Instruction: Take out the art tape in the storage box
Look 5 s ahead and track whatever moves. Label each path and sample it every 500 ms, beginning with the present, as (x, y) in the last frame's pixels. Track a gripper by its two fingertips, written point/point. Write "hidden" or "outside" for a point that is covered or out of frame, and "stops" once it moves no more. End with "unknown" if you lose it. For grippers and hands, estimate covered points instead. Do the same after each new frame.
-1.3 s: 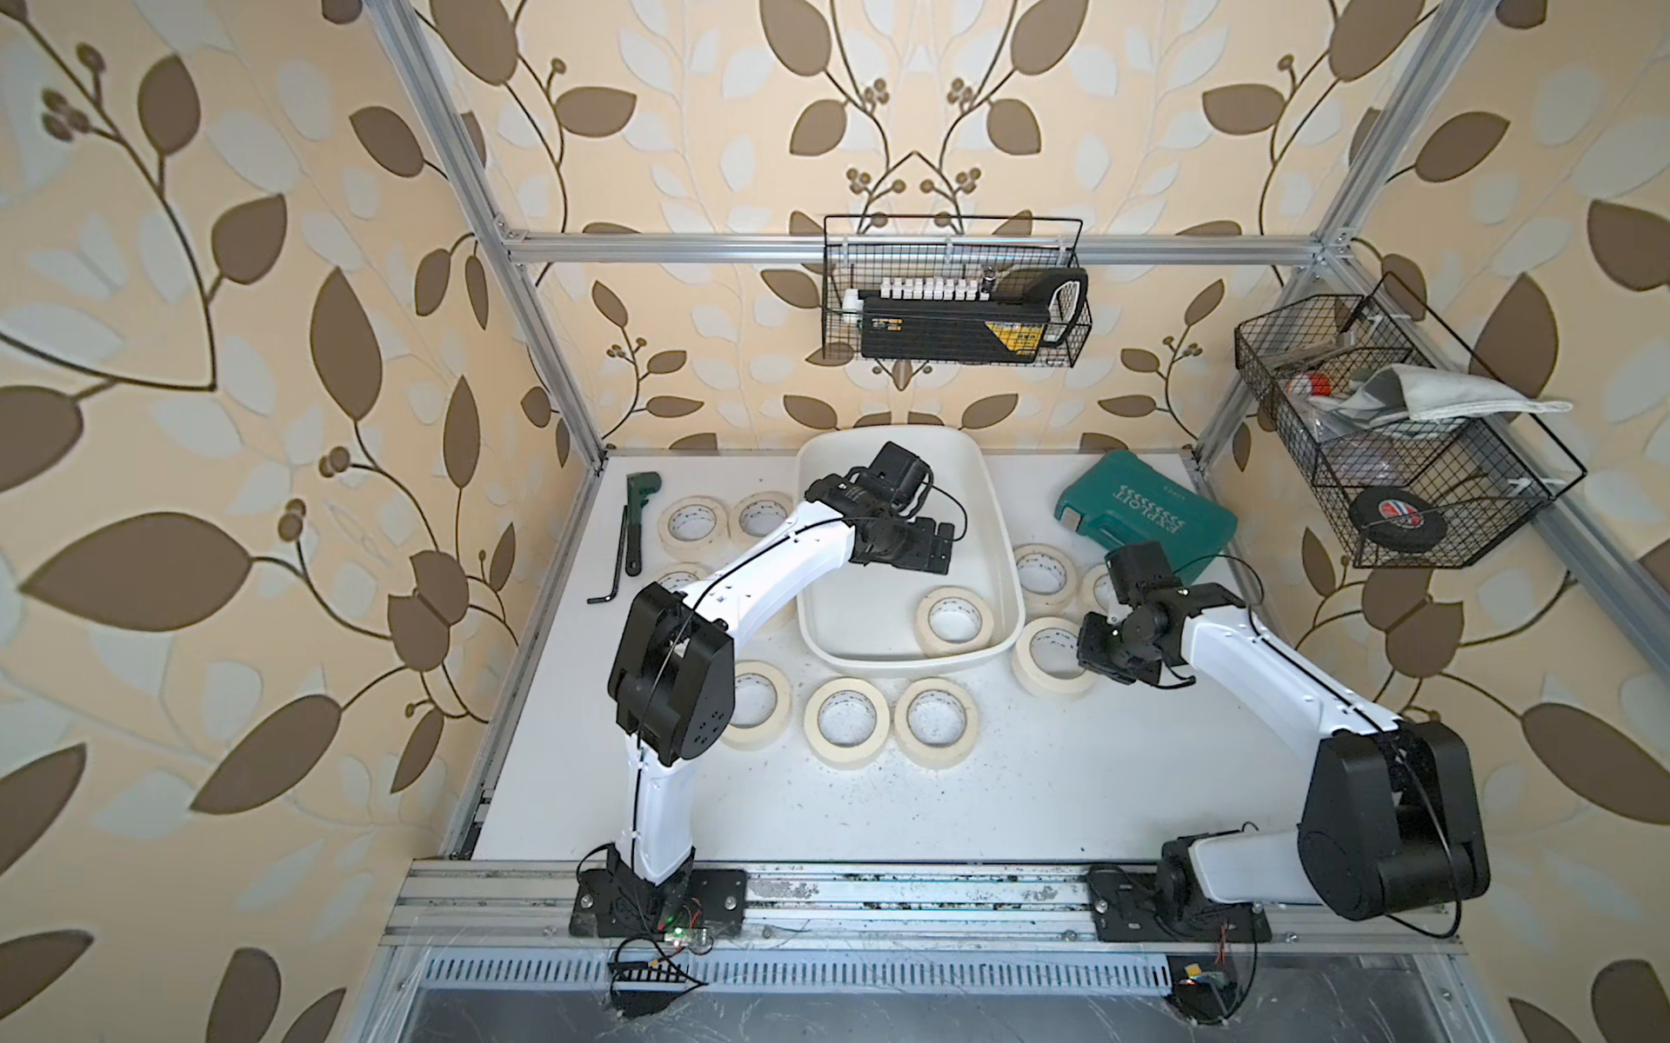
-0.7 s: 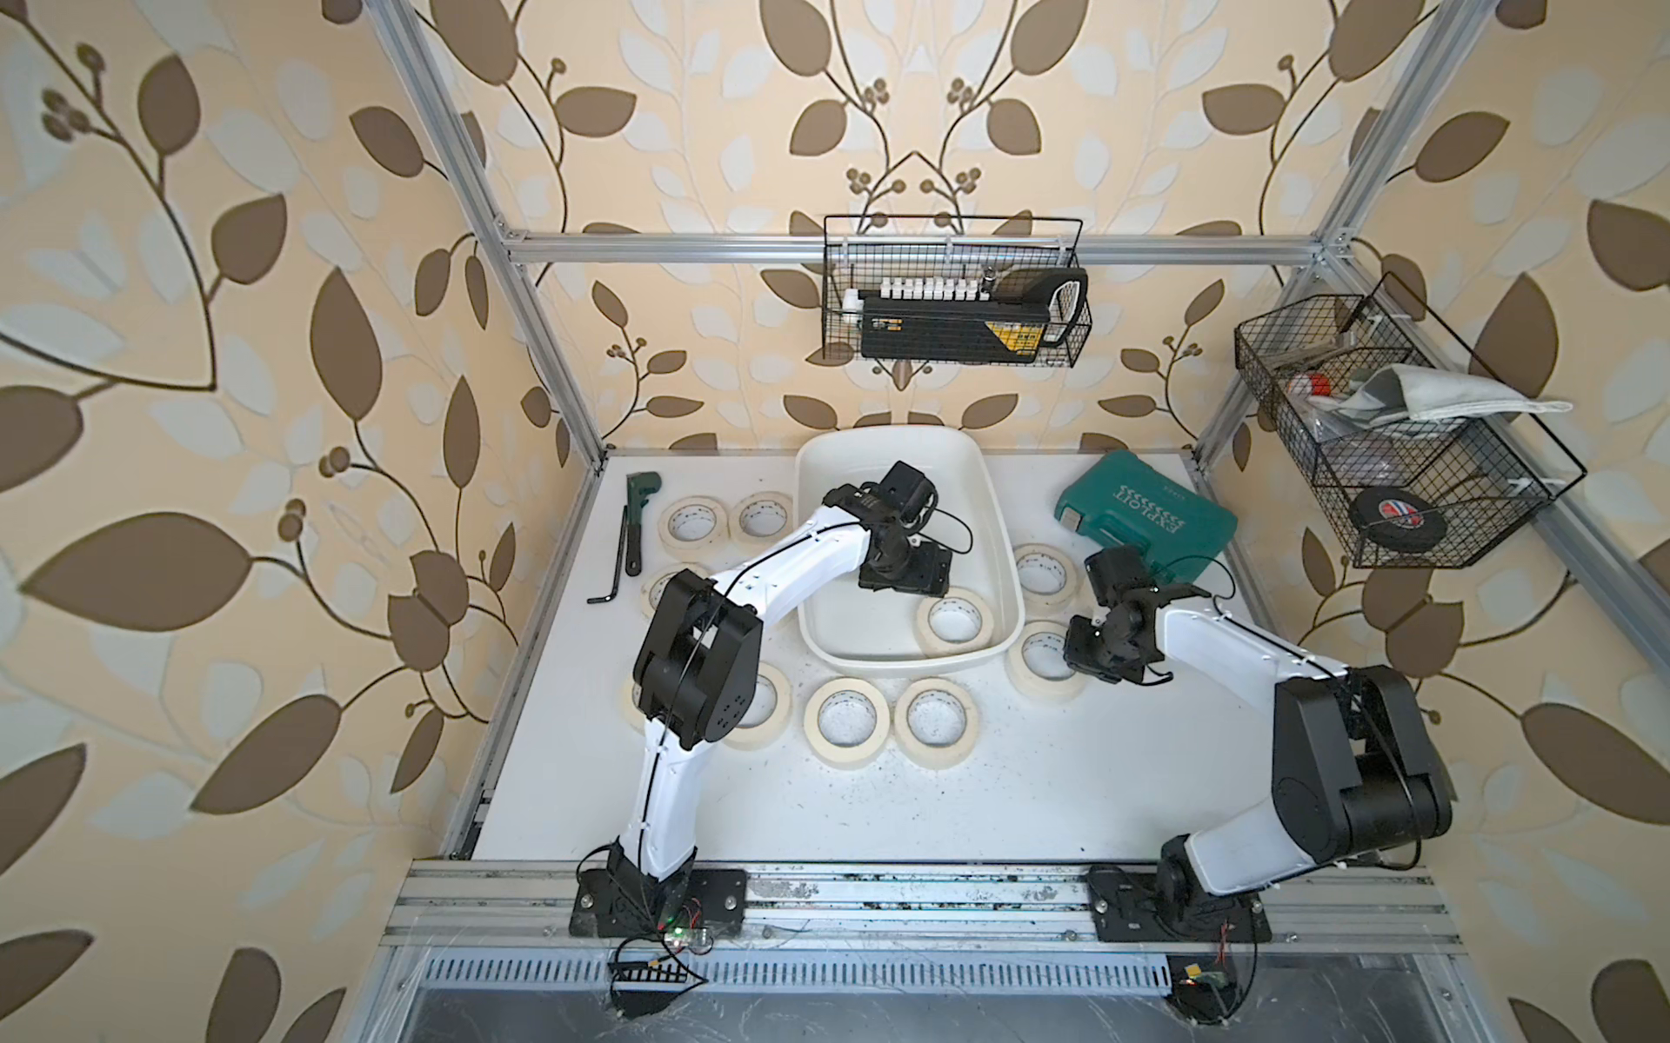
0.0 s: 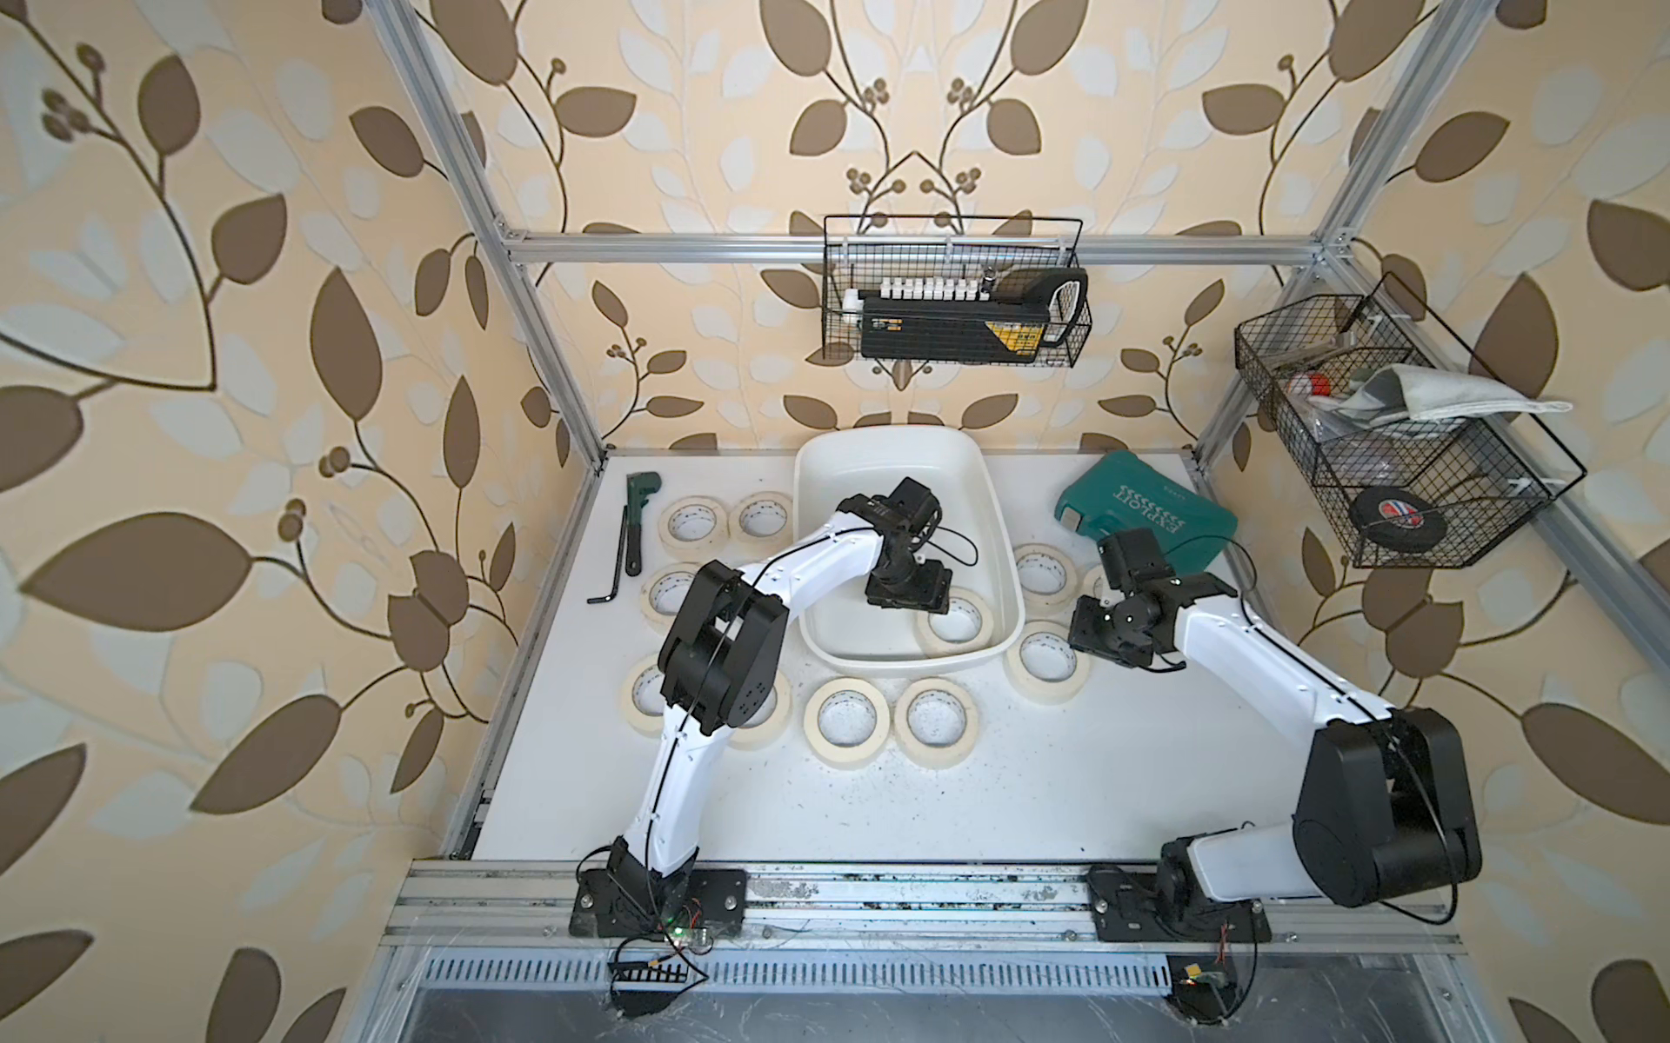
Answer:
cream masking tape roll: (955, 621) (953, 621) (944, 619) (934, 610) (934, 589) (947, 591) (956, 593) (963, 594) (995, 583) (1079, 579) (1133, 634)
robot's left gripper: (905, 605)/(947, 610) (907, 614)/(943, 619) (910, 612)/(923, 615) (894, 593)/(906, 596) (892, 569)/(906, 573) (915, 571)/(929, 576) (918, 572)/(931, 577) (924, 572)/(943, 579) (910, 553)/(974, 570) (886, 547)/(953, 561) (877, 549)/(944, 562)
robot's right gripper: (1071, 638)/(1098, 648) (1079, 615)/(1108, 625) (1079, 617)/(1108, 627) (1073, 596)/(1101, 607) (1026, 580)/(1056, 589) (987, 585)/(1022, 590) (976, 584)/(1012, 589) (989, 588)/(1000, 589) (1016, 580)/(1027, 581) (1113, 584)/(1125, 588) (1178, 660)/(1189, 670)

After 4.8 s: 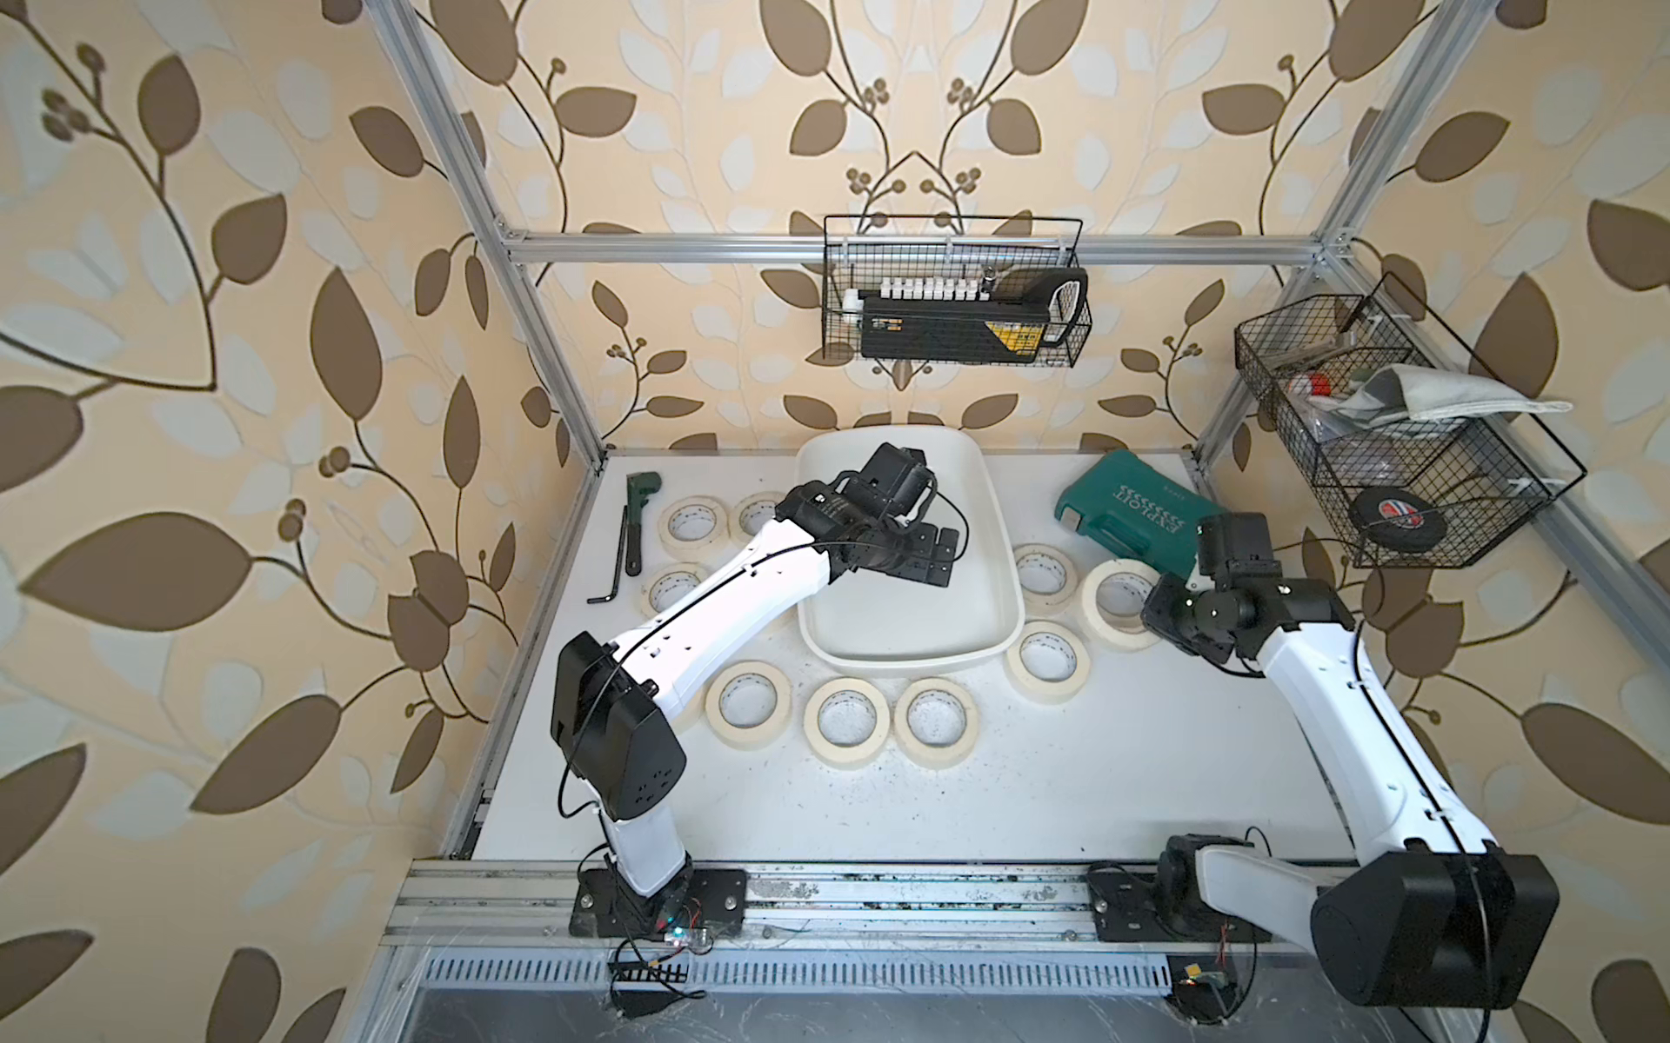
cream masking tape roll: (1125, 602) (1145, 681) stops
robot's left gripper: (881, 548)/(949, 561) (876, 550)/(943, 562) (872, 557)/(938, 569) (868, 556)/(934, 566) (845, 548)/(911, 554) (753, 489)/(821, 482) (612, 546)/(676, 524) (604, 591)/(667, 573) (634, 586)/(699, 578) (627, 620)/(690, 608) (632, 614)/(694, 602)
robot's right gripper: (1152, 619)/(1163, 626) (1173, 705)/(1182, 715) (1158, 700)/(1166, 710) (1159, 698)/(1169, 707) (1153, 654)/(1188, 687) (1167, 564)/(1225, 609) (1108, 568)/(1173, 586) (1106, 566)/(1172, 577) (1095, 594)/(1160, 603) stops

